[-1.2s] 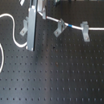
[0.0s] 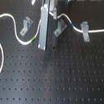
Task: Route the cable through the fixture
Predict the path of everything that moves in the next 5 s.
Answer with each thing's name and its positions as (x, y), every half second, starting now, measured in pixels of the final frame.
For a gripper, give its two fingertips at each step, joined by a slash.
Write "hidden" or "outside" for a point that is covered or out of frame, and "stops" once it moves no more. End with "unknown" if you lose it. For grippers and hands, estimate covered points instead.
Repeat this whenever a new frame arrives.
white cable with colored tape marks: (41, 20) (43, 20) (44, 21) (45, 22) (46, 22) (45, 22) (44, 22) (45, 21) (47, 22) (48, 24) (49, 23)
robot gripper: (55, 19)/(56, 18) (56, 14)/(58, 13) (57, 13)/(59, 12) (60, 14)/(62, 13) (58, 12)/(61, 12) (55, 8)/(58, 7) (53, 2)/(55, 1) outside outside (58, 3)/(60, 3) (59, 5)/(62, 5)

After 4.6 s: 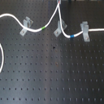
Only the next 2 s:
robot gripper: (58, 4)/(60, 4) (60, 5)/(62, 5) (62, 6)/(64, 6) (61, 6)/(63, 6) (57, 6)/(59, 6)

